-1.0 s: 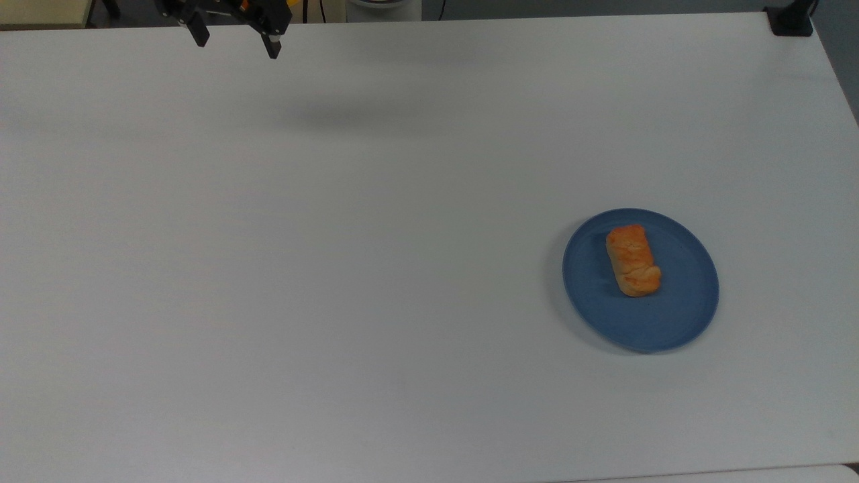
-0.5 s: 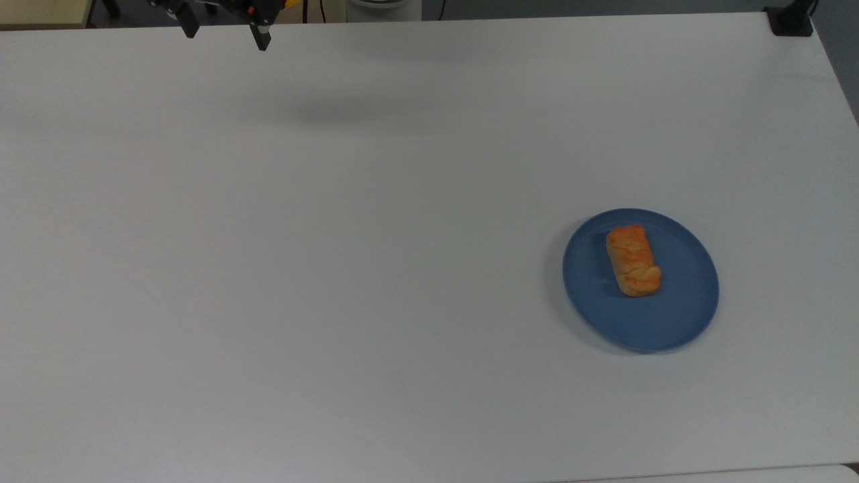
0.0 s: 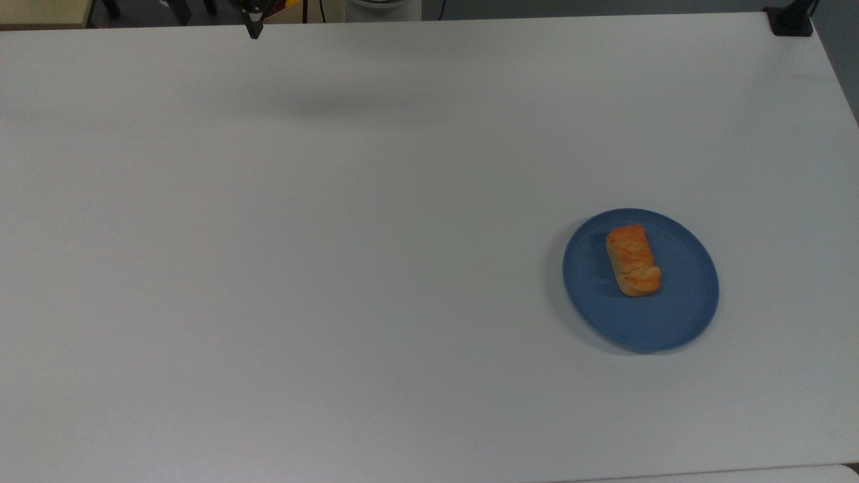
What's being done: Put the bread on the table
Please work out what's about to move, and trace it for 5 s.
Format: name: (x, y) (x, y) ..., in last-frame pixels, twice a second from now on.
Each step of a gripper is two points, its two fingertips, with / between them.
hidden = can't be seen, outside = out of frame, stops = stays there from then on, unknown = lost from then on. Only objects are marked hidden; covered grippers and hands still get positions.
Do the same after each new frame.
golden bread loaf: (634, 260) (634, 260) (634, 260) (634, 260) (634, 260) (634, 260) (635, 261) (639, 260) (646, 215) (631, 129) (593, 80)
black two-finger gripper: (183, 24)/(254, 38) (240, 40)/(317, 52) (383, 112)/(465, 125) (521, 206)/(604, 217) (577, 247)/(655, 255) (593, 254)/(665, 261) (605, 256)/(659, 259) (621, 255)/(651, 254) (634, 206)/(653, 203) (619, 118)/(637, 114) (583, 69)/(599, 67)

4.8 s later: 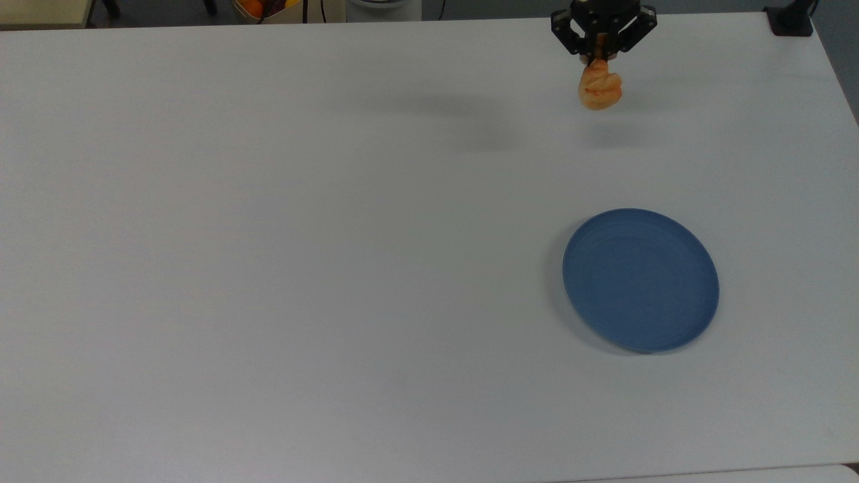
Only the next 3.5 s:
golden bread loaf: (600, 74) (579, 92) (571, 108) stops
black two-finger gripper: (589, 63)/(605, 60) (569, 83)/(586, 81) (561, 101)/(577, 100) (548, 104)/(588, 103) (548, 107)/(604, 104) (550, 97)/(611, 94) (488, 71)/(559, 73) (364, 50)/(440, 59)

